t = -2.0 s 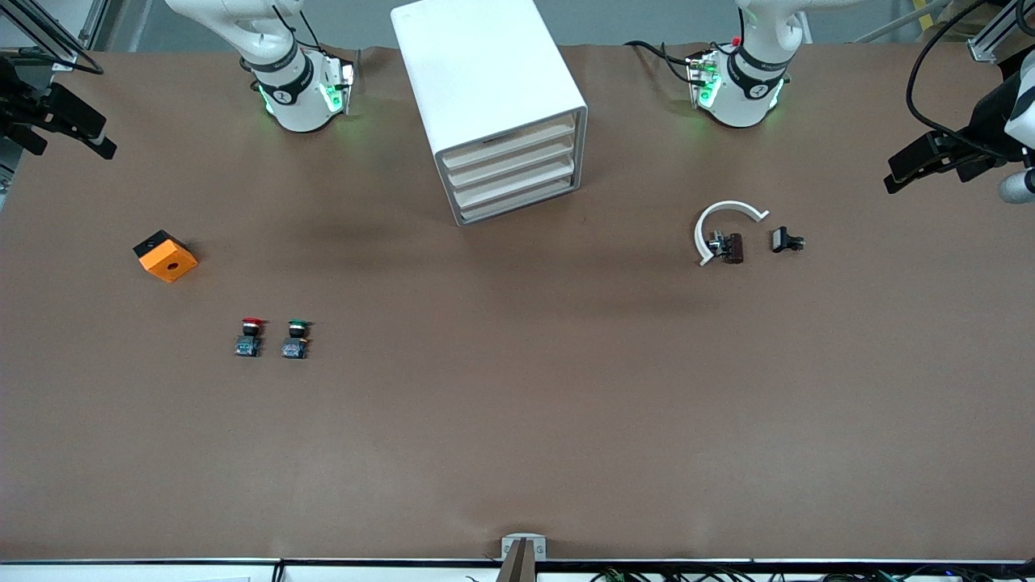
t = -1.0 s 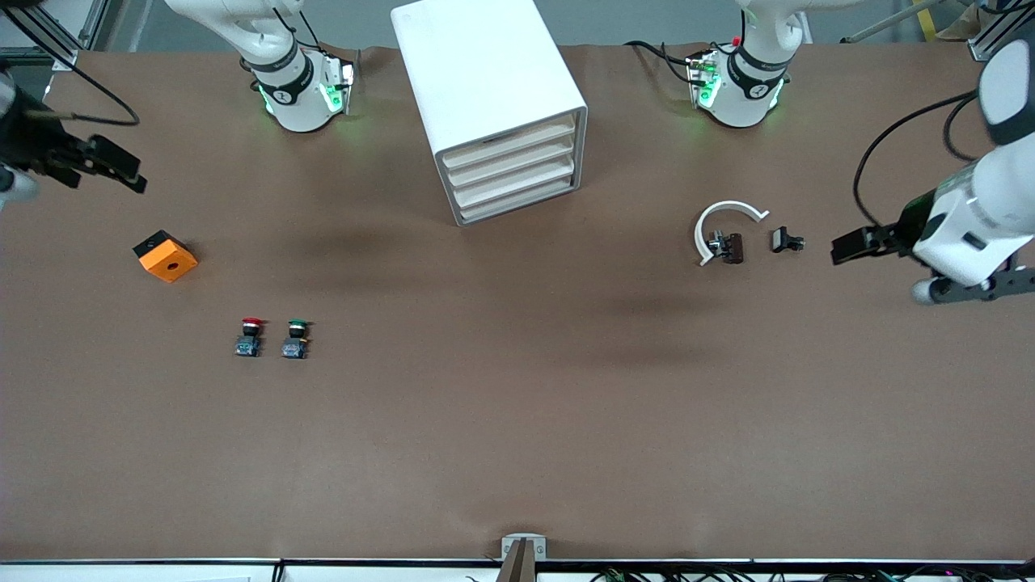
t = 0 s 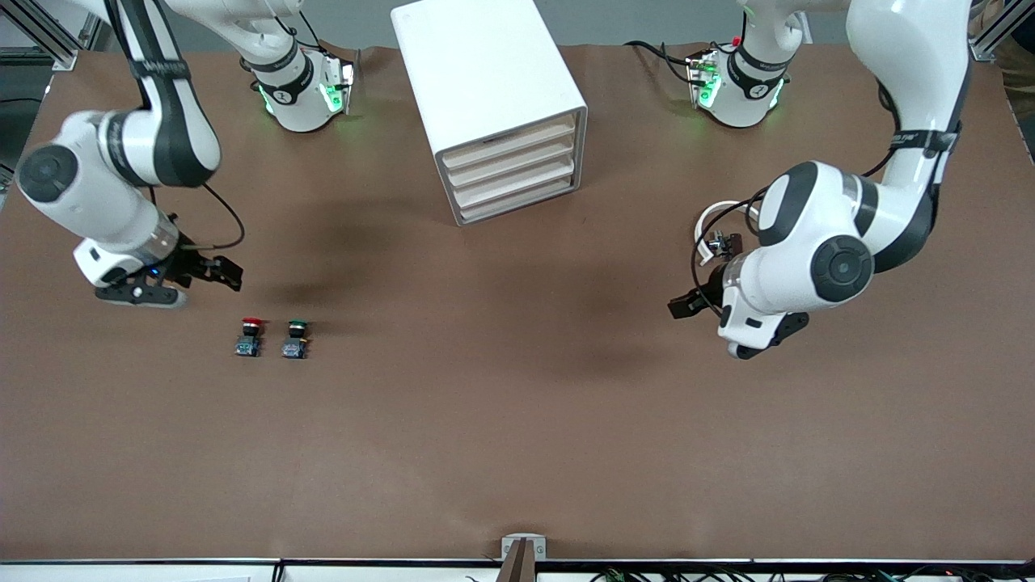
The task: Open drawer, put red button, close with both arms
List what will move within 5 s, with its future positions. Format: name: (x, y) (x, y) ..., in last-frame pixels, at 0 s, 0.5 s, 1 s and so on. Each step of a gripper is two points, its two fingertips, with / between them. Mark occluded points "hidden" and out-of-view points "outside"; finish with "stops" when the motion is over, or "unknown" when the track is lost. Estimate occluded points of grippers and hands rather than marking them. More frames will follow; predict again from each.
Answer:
red push button: (249, 338) (249, 338) (249, 338) (249, 338) (249, 338) (249, 338) (226, 314) (267, 280) (311, 246) (392, 209) (477, 217)
white cabinet drawer: (501, 116) (501, 116) (501, 116) (501, 116) (501, 116) (501, 116) (501, 116) (508, 140) (516, 166) (522, 186) (522, 188)
robot's left gripper: (676, 305)/(717, 282) (648, 305)/(681, 272) (611, 298)/(625, 254) (556, 256)/(563, 213) (539, 212)/(540, 172) (527, 188)/(524, 156) (518, 165)/(517, 153) (518, 164)/(518, 159) (536, 200)/(535, 195) (545, 224)/(544, 217) (549, 271)/(546, 234)
robot's right gripper: (189, 283)/(236, 286) (219, 317)/(261, 319) (223, 338)/(265, 340) (226, 336)/(267, 338) (239, 338)/(258, 339) (237, 338)/(256, 338) (217, 315)/(237, 315) (225, 288)/(247, 291) (272, 240)/(294, 249) (382, 197)/(400, 212) (469, 210)/(481, 228)

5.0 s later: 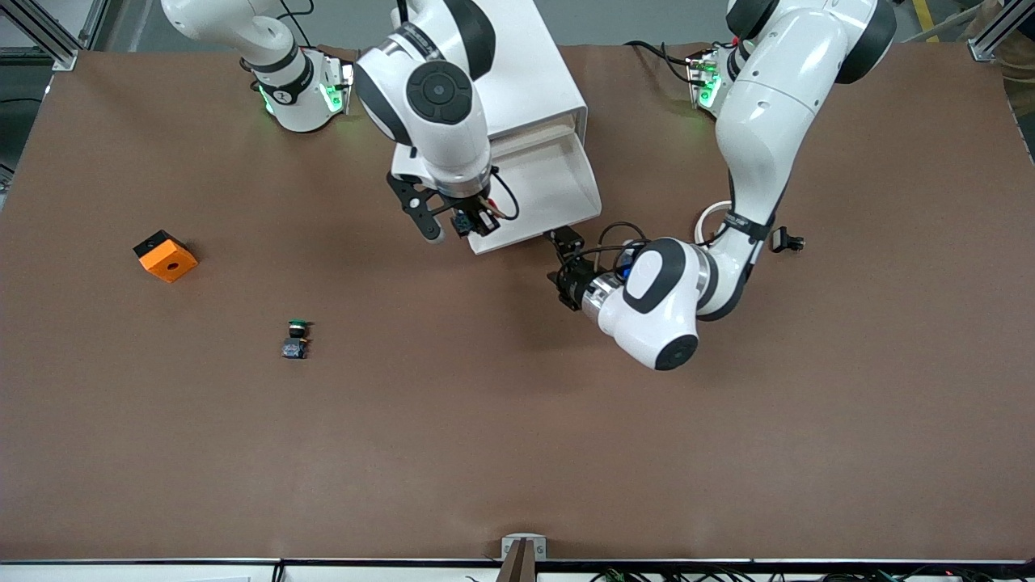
red push button: (477, 217) (509, 212) (522, 206) (525, 204) (524, 204) (524, 204) (524, 204) (524, 204) hidden hidden hidden
white cabinet drawer: (522, 188) (522, 188) (522, 188) (522, 188) (522, 188) (522, 188) (522, 188) (518, 171) (508, 138) (502, 119) (501, 116)
robot's left gripper: (549, 271)/(546, 234) (595, 306)/(592, 260) (639, 327)/(641, 276) (678, 336)/(685, 283) (691, 337)/(714, 288) (639, 304)/(682, 274) (571, 287)/(615, 274) (536, 258)/(580, 252) (511, 225)/(554, 219) (490, 186)/(532, 181) (493, 197)/(534, 188)
robot's right gripper: (469, 210)/(481, 228) (503, 206)/(514, 223) (519, 190)/(531, 207) (518, 194)/(529, 211) (516, 181)/(540, 215) (489, 151)/(519, 191) (346, 122)/(396, 154) (214, 128)/(271, 144) (130, 173)/(186, 175) (108, 185)/(166, 184) (59, 169)/(126, 169)

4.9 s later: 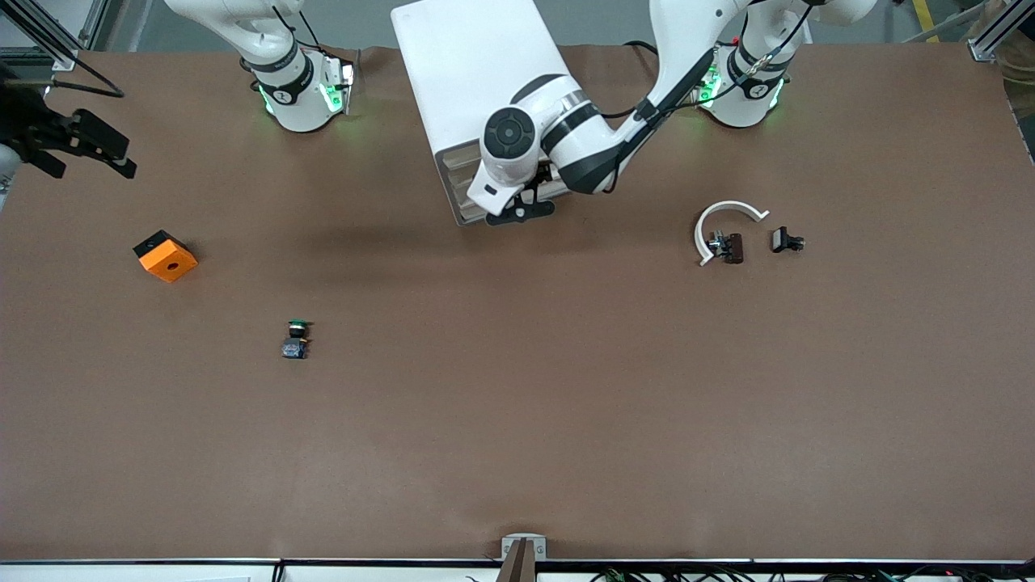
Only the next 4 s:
robot's left gripper: (490, 190)/(532, 182) (561, 280)/(603, 261) (694, 295)/(739, 264) (809, 279)/(865, 256) (871, 239)/(939, 222) (876, 194)/(945, 184) (842, 161)/(908, 154) (852, 163)/(918, 157) (860, 166)/(928, 161)
robot's right gripper: (66, 173)/(132, 173) (47, 166)/(115, 166) (42, 165)/(110, 165) stops

